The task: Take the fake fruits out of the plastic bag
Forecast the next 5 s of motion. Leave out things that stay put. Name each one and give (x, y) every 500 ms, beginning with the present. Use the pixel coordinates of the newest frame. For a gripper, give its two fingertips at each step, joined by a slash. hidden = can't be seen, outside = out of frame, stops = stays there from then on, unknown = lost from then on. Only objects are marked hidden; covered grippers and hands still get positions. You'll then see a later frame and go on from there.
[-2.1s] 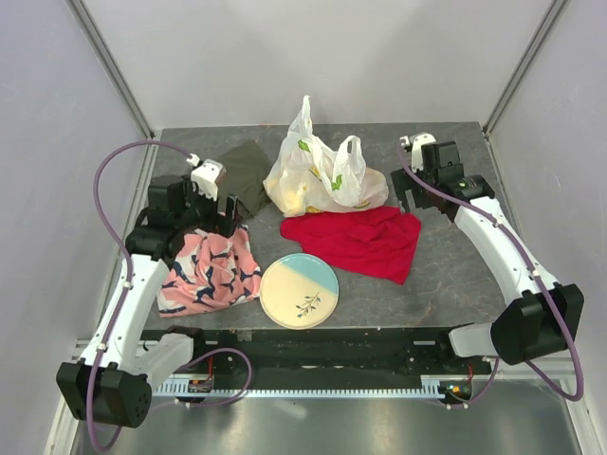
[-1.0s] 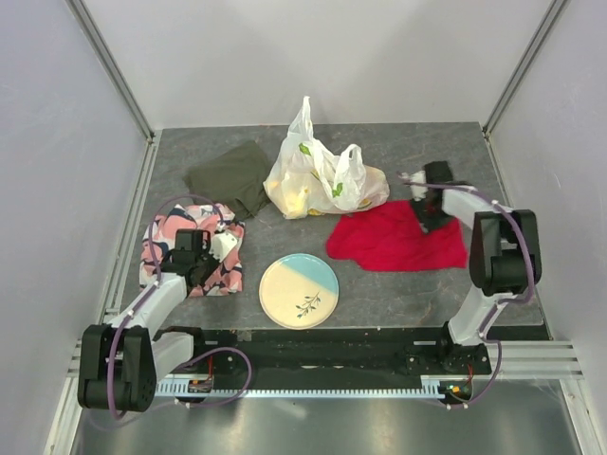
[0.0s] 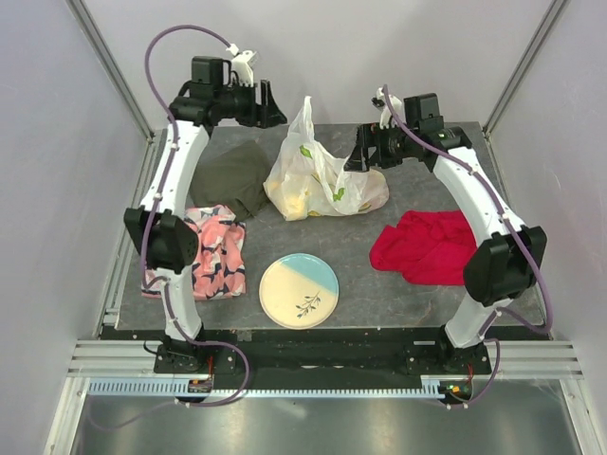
white lemon-print plastic bag: (321, 178) (321, 178) (324, 171) (325, 151) (319, 162) (312, 181) (312, 182) (307, 184) (307, 184) (308, 175) (310, 176)
long yellow banana bunch: hidden hidden hidden hidden (292, 168) (299, 180) stops
short yellow banana bunch: hidden hidden hidden hidden (330, 153) (329, 166) (328, 167) (328, 168) hidden (329, 157) (337, 163)
orange persimmon with green top: hidden hidden hidden hidden (325, 160) (336, 172) hidden (334, 173) stops
robot's left gripper: (270, 117)/(287, 120) (300, 117)/(315, 114) (310, 103)/(310, 103) (280, 19)/(280, 19) (262, 197)/(262, 197) (257, 217)/(257, 217) (252, 214)/(252, 214) (254, 214)/(254, 214) (254, 213)/(254, 213) (254, 196)/(254, 196) (255, 197)/(255, 197)
robot's right gripper: (346, 167)/(367, 162) (335, 166)/(353, 166) (352, 127)/(352, 127) (407, 43)/(407, 43) (398, 164)/(398, 164) (363, 147)/(379, 128) (316, 181)/(322, 175) (307, 165)/(318, 157) (307, 171)/(319, 164) (325, 122)/(344, 114) (309, 157)/(322, 146)

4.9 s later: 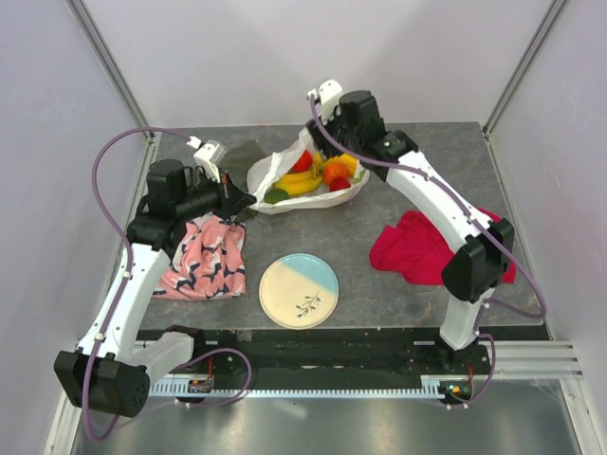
white lemon-print plastic bag: (309, 177) (313, 173) (312, 175) (310, 180) (315, 172) (321, 169) (321, 161) (321, 158) (321, 160) (320, 167) (313, 177)
long yellow banana bunch: (298, 181) (298, 183) (299, 182) (306, 182) (307, 175) (265, 261) (269, 283) stops
short yellow banana bunch: (337, 163) hidden hidden hidden hidden (319, 177) hidden hidden (305, 174) (306, 187) (310, 192)
red round fruit: (301, 161) hidden (296, 168) hidden hidden (313, 164) (312, 159) (311, 158) (311, 159) hidden hidden
robot's left gripper: (255, 197)/(255, 197) (255, 199)/(255, 199) (256, 201)/(256, 201) (258, 200)/(258, 200) (260, 182)/(260, 182) (262, 156)/(262, 156) (258, 144)/(258, 144) (256, 147)/(256, 147) (256, 154)/(256, 154) (256, 194)/(256, 194) (253, 206)/(253, 206)
robot's right gripper: (315, 145)/(331, 132) (303, 184)/(315, 175) (303, 171)/(317, 163) (318, 168)/(318, 168) (321, 187)/(321, 187) (295, 280)/(295, 280) (297, 302)/(297, 302) (296, 309)/(293, 302) (311, 309)/(303, 285) (299, 183)/(302, 172) (338, 206)/(342, 198)

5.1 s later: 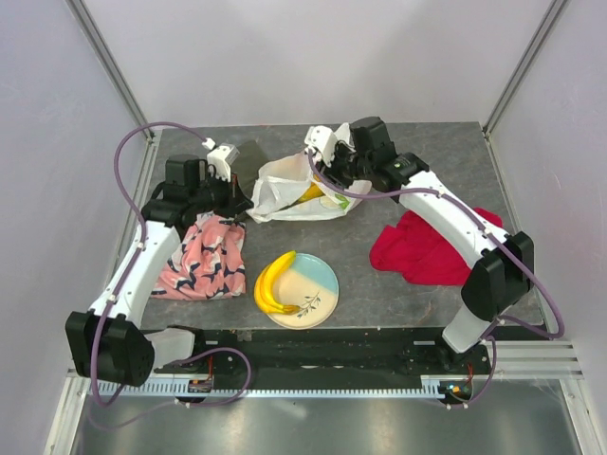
short yellow banana bunch: (311, 193) (304, 187) (314, 190) (307, 196) (307, 199) (308, 208) (314, 222) (319, 239) (319, 271) (317, 273) (311, 278)
robot's left gripper: (252, 203)/(252, 203) (253, 174)/(253, 174) (247, 197)/(247, 197) (247, 207)/(247, 207) (250, 211)/(250, 211) (253, 210)/(253, 210) (267, 178)/(267, 178) (271, 141)/(271, 141) stops
robot's right gripper: (320, 178)/(324, 168) (297, 179)/(299, 172) (288, 195)/(300, 181) (282, 196)/(289, 190) (301, 185)/(301, 185) (301, 182)/(301, 182) (298, 148)/(298, 148) (318, 220)/(318, 220) (308, 259)/(308, 259) (334, 252)/(341, 244) (335, 278)/(330, 257)

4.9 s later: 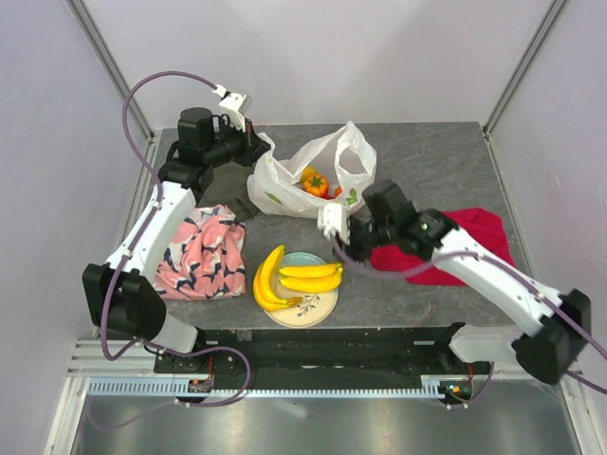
short yellow banana bunch: (311, 278) (312, 278) (313, 278) (312, 275) (308, 267) (302, 253) (296, 261) (288, 265) stops
robot's left gripper: (270, 145)/(270, 145) (269, 149)/(269, 149) (267, 153)/(267, 153) (267, 153)/(267, 153) (267, 153)/(267, 153) (270, 151)/(270, 151) (271, 151)/(271, 151) (274, 153)/(274, 153) (276, 152)/(276, 152) (279, 154)/(279, 154) (280, 186)/(280, 186)
robot's right gripper: (333, 261)/(333, 241) (344, 279)/(332, 267) (347, 281)/(334, 274) (345, 280)/(334, 275) (333, 270)/(328, 266) (324, 278)/(323, 272) (302, 279)/(303, 276) (293, 284)/(294, 282) (290, 293)/(297, 282) (305, 220)/(312, 198) (334, 226)/(344, 213)

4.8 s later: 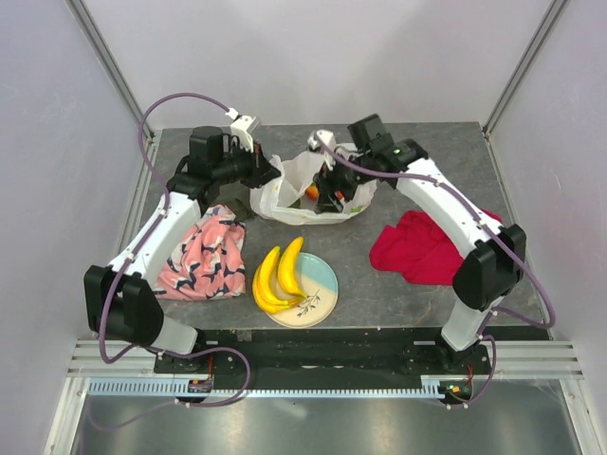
white lemon-print plastic bag: (313, 187) (317, 189) (319, 190) (319, 191) (318, 189) (317, 187) (312, 189) (313, 188) (319, 176) (319, 170) (315, 173)
orange persimmon with green top: (318, 191) (319, 189) hidden hidden (318, 189) (316, 185) (312, 185) (319, 176) (322, 239) (314, 268) (314, 270)
green lime: (293, 204) (292, 209) (292, 210) (292, 209) hidden (289, 200) (290, 203) (292, 204) hidden hidden (295, 191)
robot's left gripper: (280, 172)/(280, 172) (280, 196)/(280, 196) (279, 198)/(279, 198) (280, 196)/(280, 196) (274, 182)/(274, 182) (273, 196)/(273, 196) (273, 197)/(273, 197) (277, 191)/(277, 191) (274, 178)/(274, 178) (254, 169)/(254, 169) (258, 179)/(258, 179)
robot's right gripper: (316, 210)/(324, 193) (329, 204)/(343, 189) (319, 182)/(328, 171) (328, 191)/(336, 179) (322, 202)/(328, 194) (304, 186)/(322, 172) (303, 192)/(317, 182) (321, 179)/(335, 163) (328, 276)/(328, 253) (316, 278)/(320, 259) (316, 279)/(322, 253)

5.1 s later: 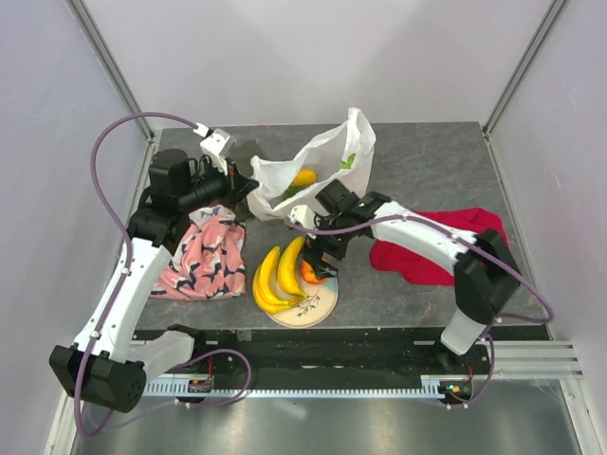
white lemon-print plastic bag: (314, 174) (311, 185) (314, 194) (317, 199) (314, 200) (312, 200) (309, 198) (314, 197) (316, 192) (316, 185) (315, 186)
green lime: (295, 191) (296, 198) (304, 206) (305, 206) (302, 204) (299, 202) (300, 198) (305, 205) (311, 267) (311, 316) (300, 320)
robot's left gripper: (258, 182)/(258, 182) (256, 213)/(256, 213) (258, 220)/(258, 220) (261, 220)/(261, 220) (261, 217)/(261, 217) (262, 219)/(262, 219) (262, 217)/(262, 217) (261, 207)/(261, 207) (259, 194)/(259, 194) (252, 189)/(252, 189) (251, 194)/(251, 194)
robot's right gripper: (317, 277)/(323, 251) (307, 198)/(316, 173) (345, 235)/(354, 215) (322, 206)/(325, 196) (311, 207)/(322, 188) (296, 206)/(311, 187) (297, 203)/(307, 191) (306, 179)/(317, 161) (324, 288)/(319, 266) (323, 325)/(310, 304) (309, 329)/(297, 309)

